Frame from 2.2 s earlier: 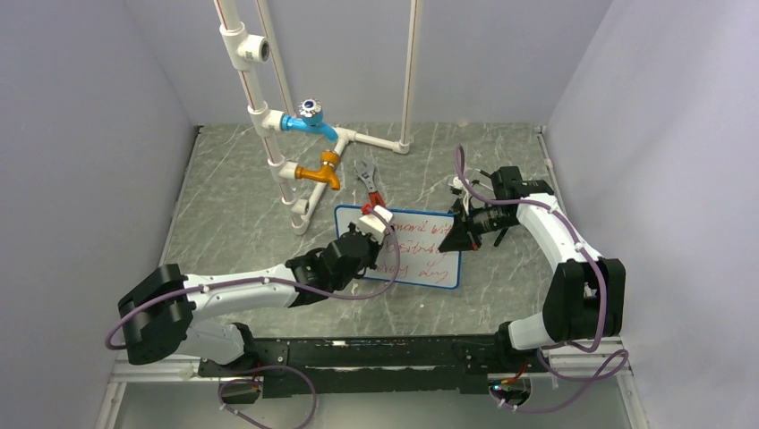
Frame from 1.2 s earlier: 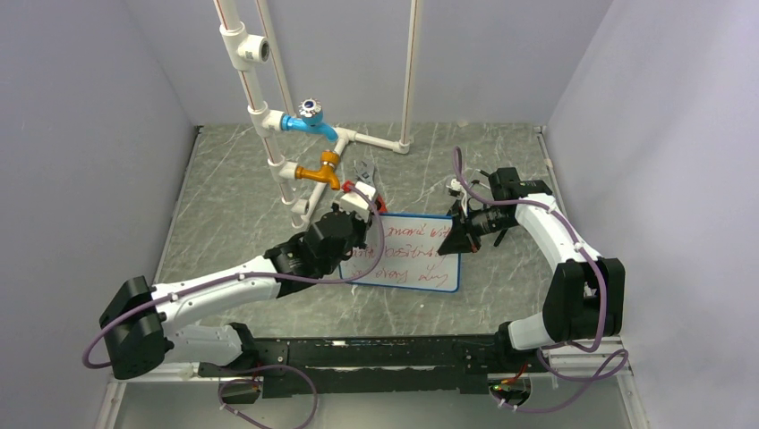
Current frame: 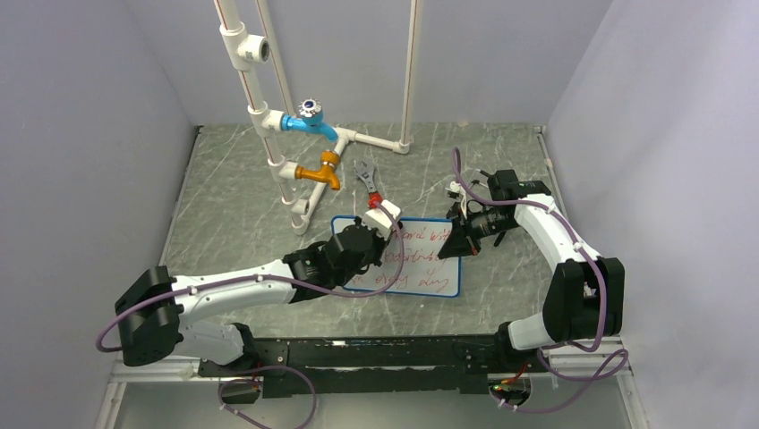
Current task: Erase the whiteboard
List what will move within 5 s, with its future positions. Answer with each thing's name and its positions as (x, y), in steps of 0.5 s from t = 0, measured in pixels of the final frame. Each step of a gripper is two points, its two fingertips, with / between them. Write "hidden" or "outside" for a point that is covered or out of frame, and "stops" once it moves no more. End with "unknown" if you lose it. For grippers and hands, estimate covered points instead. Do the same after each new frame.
yellow and black eraser: (393, 229) (378, 232) (385, 242) (371, 245) (354, 234) (382, 240) (374, 230) (380, 235) (387, 237) stops
robot's left gripper: (383, 228)/(387, 231) (366, 237)/(371, 240) (381, 246)/(385, 249) (362, 249)/(367, 251) (347, 239)/(352, 241) (374, 245)/(378, 247) (361, 233)/(366, 235) (383, 245)/(388, 247) (370, 234)/(375, 236) (361, 233)/(365, 235) (384, 245)/(388, 247)

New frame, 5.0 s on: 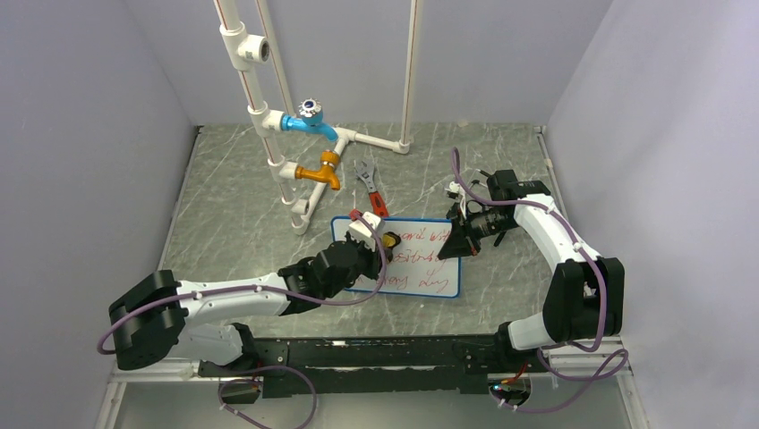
yellow and black eraser: (391, 241) (376, 227) (391, 236) (388, 235) (383, 232) (373, 226) (378, 231) (374, 233) (375, 232) (378, 231) (391, 240)
robot's left gripper: (384, 245)/(388, 247) (369, 232)/(373, 233) (384, 241)/(388, 244) (374, 236)/(379, 238) (375, 237)/(379, 239) (364, 229)/(369, 230) (374, 237)/(378, 239) (368, 239)/(373, 240) (380, 241)/(385, 243) (370, 236)/(375, 238) (384, 245)/(389, 247)

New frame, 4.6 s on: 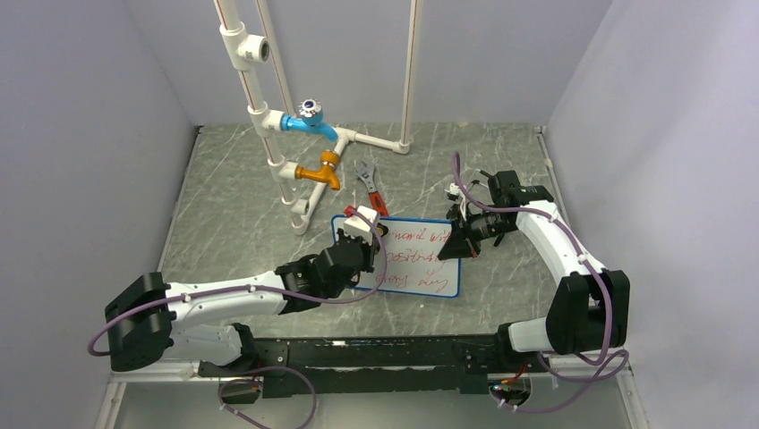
yellow and black eraser: (378, 231) (391, 239) (380, 229) (394, 235) (394, 236) (394, 235) (398, 236) (394, 229) (395, 229) (402, 235) (403, 237)
robot's left gripper: (371, 236)/(376, 238) (384, 245)/(389, 247) (375, 236)/(379, 238) (386, 240)/(390, 242) (387, 240)/(391, 242) (386, 235)/(390, 237) (390, 240)/(394, 242) (384, 233)/(388, 235) (399, 241)/(403, 244) (389, 234)/(393, 236) (395, 241)/(399, 244)

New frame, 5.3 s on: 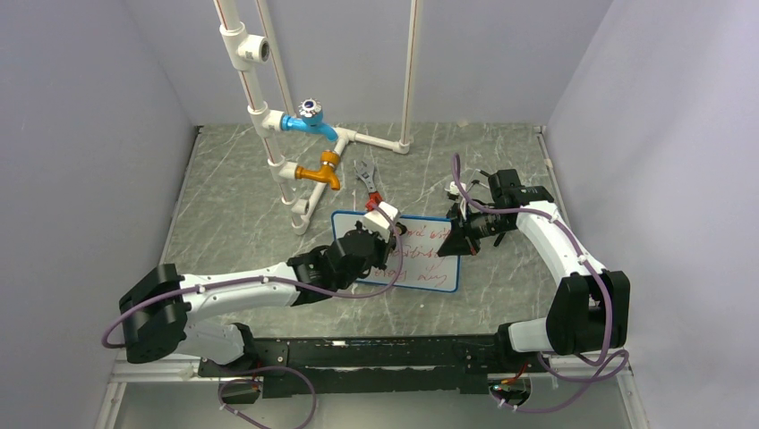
yellow and black eraser: (397, 230) (414, 239) (402, 230) (410, 234) (408, 230) (407, 227) (409, 228) (407, 229) (413, 235) (408, 228) (415, 232)
robot's left gripper: (389, 234)/(393, 237) (403, 242)/(407, 245) (393, 235)/(397, 237) (400, 236)/(404, 239) (404, 239)/(408, 242) (399, 232)/(403, 235) (405, 236)/(409, 239) (392, 228)/(396, 230) (406, 241)/(409, 244) (402, 233)/(406, 236) (403, 233)/(407, 236)

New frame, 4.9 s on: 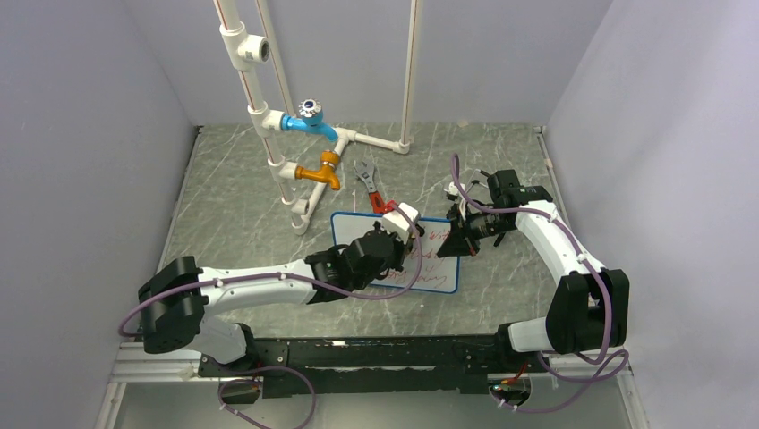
yellow and black eraser: (415, 232) (415, 230) (423, 233) (416, 230) (419, 231) (431, 231) (415, 232) (383, 232) (356, 230) (399, 235) (393, 233)
robot's left gripper: (405, 234)/(409, 237) (407, 235)/(411, 238) (413, 236)/(418, 238) (406, 234)/(410, 237) (405, 232)/(410, 235) (419, 232)/(424, 235) (417, 236)/(421, 238) (378, 241)/(382, 243) (340, 236)/(345, 237) (392, 243)/(396, 245) (410, 239)/(414, 241)

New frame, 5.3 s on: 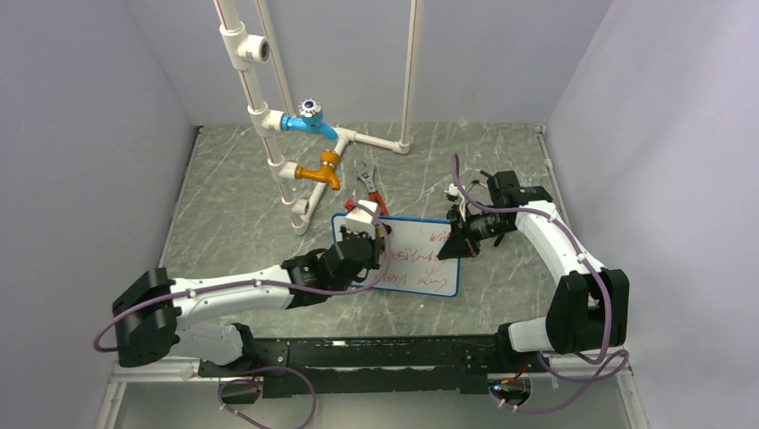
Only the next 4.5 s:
yellow and black eraser: (382, 231) (408, 235) (390, 230) (363, 224) (388, 229) (404, 233) (367, 229) (399, 243) (393, 241) (383, 232)
robot's left gripper: (375, 236)/(379, 237) (381, 237)/(386, 238) (403, 240)/(408, 242) (346, 229)/(351, 230) (390, 242)/(395, 244) (373, 235)/(377, 237) (347, 232)/(351, 233) (399, 249)/(402, 252) (381, 246)/(386, 248) (396, 239)/(400, 242)

